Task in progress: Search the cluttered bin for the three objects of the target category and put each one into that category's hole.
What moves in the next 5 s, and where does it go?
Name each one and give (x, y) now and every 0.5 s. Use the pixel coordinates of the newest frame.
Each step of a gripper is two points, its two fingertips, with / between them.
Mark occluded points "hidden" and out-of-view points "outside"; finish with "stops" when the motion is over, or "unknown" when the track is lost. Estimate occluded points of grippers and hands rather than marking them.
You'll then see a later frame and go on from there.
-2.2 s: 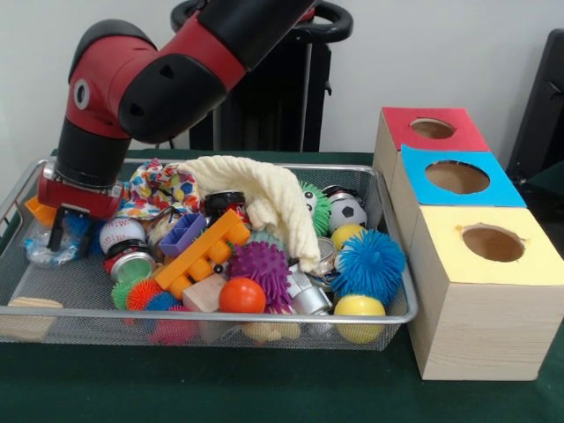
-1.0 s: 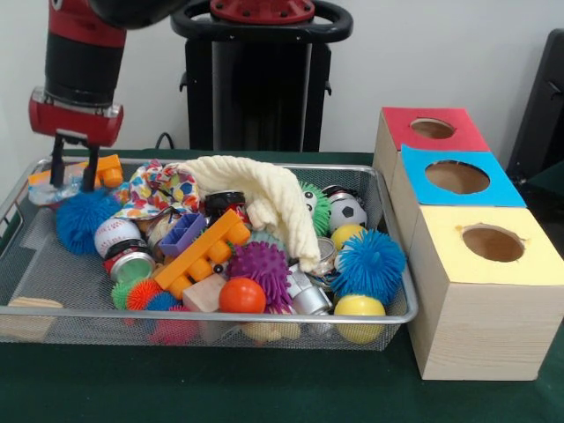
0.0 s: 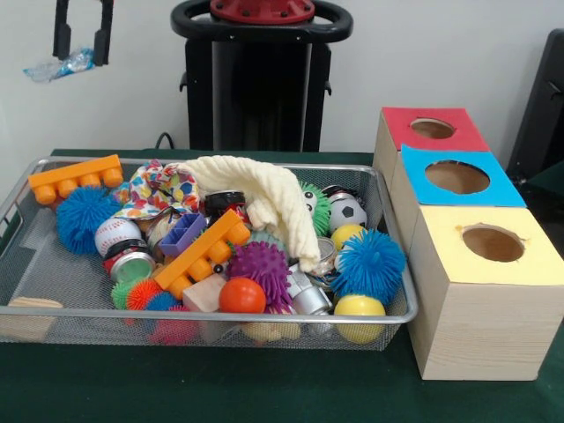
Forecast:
crushed clear plastic bottle with blue label: (60, 66) (61, 16) hidden (95, 1) (123, 3) (151, 14) (172, 26) (197, 31) (220, 37) (263, 83) (303, 116)
gripper: (79, 56)/(56, 52) outside outside outside outside outside outside outside outside/(207, 4) (281, 53)/(251, 55) (324, 86)/(293, 88)

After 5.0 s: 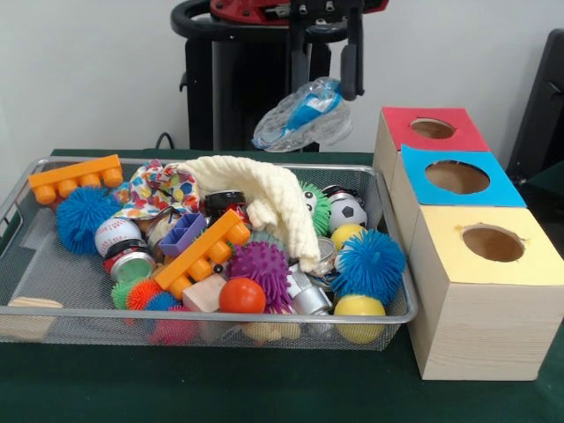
crushed clear plastic bottle with blue label: (303, 116) (318, 131) (343, 122) (363, 118) (388, 145) (394, 173) (391, 182) (392, 185) (397, 189) (368, 200) (356, 190)
gripper: (324, 86)/(293, 88) (342, 103)/(310, 103) (373, 93)/(338, 94) (392, 77)/(356, 79) (416, 115)/(383, 117) (421, 150)/(389, 153) (421, 163)/(390, 165) (419, 162)/(390, 164) (424, 167)/(398, 168) (388, 170)/(373, 169) (366, 160)/(354, 160)

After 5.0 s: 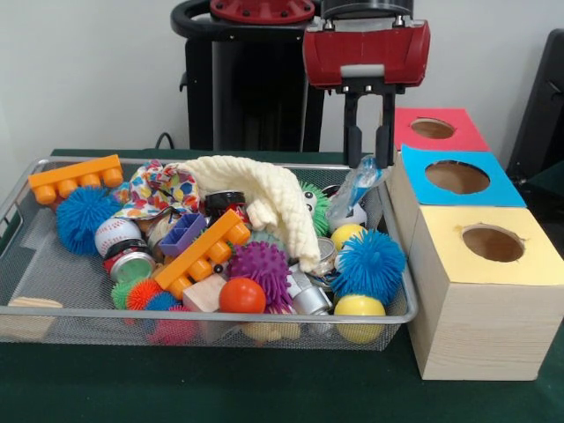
crushed clear plastic bottle with blue label: (356, 190) (351, 178) (351, 171) (355, 169) (372, 166) (375, 158) (376, 146) (376, 127) (377, 118) (379, 115) (387, 111)
gripper: (366, 160)/(354, 160) (356, 150)/(344, 149) (355, 143)/(345, 142) (356, 139)/(346, 138) (374, 135)/(364, 135) (376, 127)/(365, 127) (378, 118)/(368, 118) (375, 98)/(365, 98) (381, 89)/(370, 89) (381, 88)/(371, 88) (394, 83)/(384, 83)

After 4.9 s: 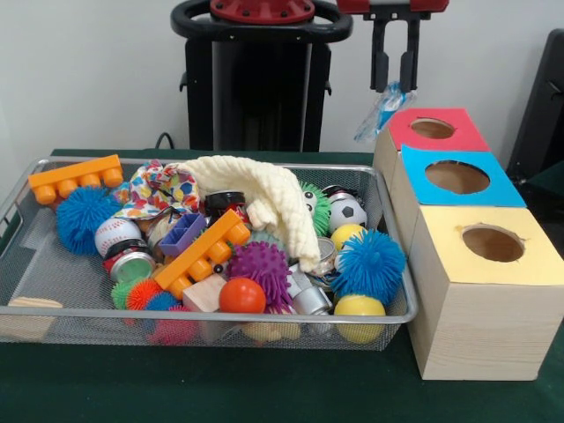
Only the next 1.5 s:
gripper: (391, 84)/(381, 83) (399, 81)/(389, 80) (400, 81)/(390, 81) (403, 82)/(393, 81)

